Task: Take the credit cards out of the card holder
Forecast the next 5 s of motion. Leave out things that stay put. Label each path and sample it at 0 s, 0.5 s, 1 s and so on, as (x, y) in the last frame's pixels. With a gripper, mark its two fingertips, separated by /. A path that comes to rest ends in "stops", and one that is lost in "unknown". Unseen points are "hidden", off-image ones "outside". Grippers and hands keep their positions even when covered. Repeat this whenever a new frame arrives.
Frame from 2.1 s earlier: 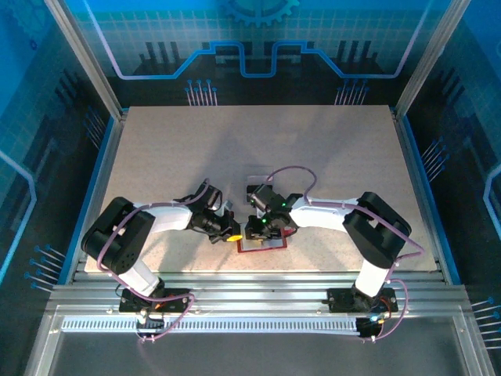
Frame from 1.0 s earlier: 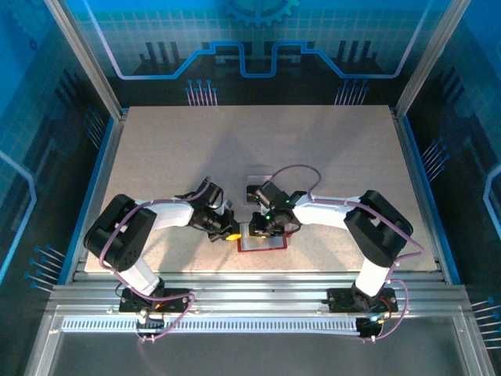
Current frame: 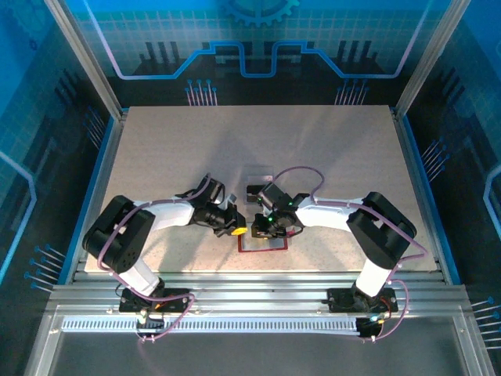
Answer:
robot's left gripper: (246, 230)/(247, 229) (248, 234)/(248, 233) (248, 234)/(248, 234) (248, 234)/(248, 234) (247, 234)/(248, 233) (245, 233)/(250, 230) (250, 230)/(254, 227) (258, 228)/(262, 224) (270, 228)/(274, 224) (276, 234)/(280, 230) (273, 231)/(278, 228)
robot's right gripper: (255, 236)/(258, 236) (256, 235)/(259, 236) (259, 234)/(262, 235) (263, 237)/(266, 237) (264, 237)/(266, 237) (265, 236)/(267, 236) (264, 234)/(267, 235) (274, 226)/(277, 227) (292, 226)/(298, 227) (293, 227)/(299, 228) (289, 224)/(296, 226)

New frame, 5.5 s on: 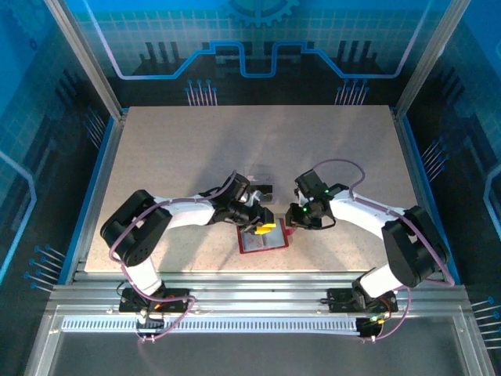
robot's left gripper: (271, 229)/(275, 225) (260, 224)/(264, 221) (252, 229)/(256, 227) (250, 234)/(252, 233) (248, 237)/(249, 237) stops
robot's right gripper: (289, 224)/(295, 225) (292, 225)/(292, 226) (291, 229)/(295, 230) (277, 218)/(281, 220) (255, 232)/(258, 232) (255, 232)/(258, 233) (256, 234)/(260, 235) (257, 233)/(262, 234) (255, 231)/(258, 232) (256, 233)/(260, 234) (258, 233)/(262, 233)

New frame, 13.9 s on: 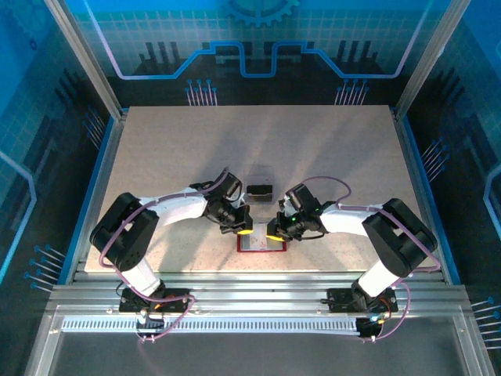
pink credit card: (258, 237) (259, 237) (259, 237) (260, 236) (263, 235) (267, 234) (271, 227) (276, 204) (268, 182) (261, 173) (261, 176)
robot's left gripper: (251, 231)/(251, 231) (249, 238)/(249, 238) (249, 238)/(249, 238) (249, 238)/(249, 238) (249, 238)/(249, 238) (249, 238)/(249, 238) (247, 236)/(247, 236) (233, 227)/(235, 226) (222, 231)/(224, 230) (218, 233)/(221, 232) (216, 234)/(218, 232)
robot's right gripper: (267, 235)/(270, 236) (267, 235)/(270, 236) (264, 235)/(268, 236) (262, 233)/(265, 234) (264, 233)/(265, 234) (271, 231)/(271, 232) (275, 223)/(275, 223) (278, 200)/(278, 200) (270, 179)/(270, 179) (261, 169)/(261, 169) (260, 174)/(260, 174)

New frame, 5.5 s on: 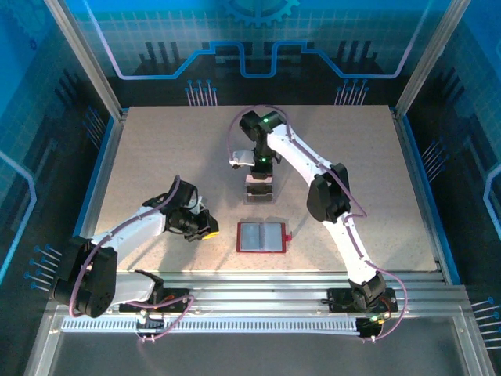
robot's left gripper: (216, 233)/(218, 232) (216, 233)/(218, 232) (224, 233)/(225, 232) (237, 236)/(238, 236) (241, 237)/(241, 237) (241, 238)/(241, 238) (240, 239)/(240, 239) (240, 239)/(240, 239) (240, 239)/(240, 239) (244, 234)/(244, 234) (247, 236)/(247, 236)
robot's right gripper: (258, 179)/(258, 178) (258, 178)/(258, 175) (259, 178)/(261, 174) (262, 207)/(263, 206) (250, 224)/(251, 224) (245, 236)/(247, 237) (244, 240)/(246, 240) (246, 240)/(248, 240) (250, 240)/(253, 240) (254, 239)/(257, 239) (254, 238)/(257, 238)

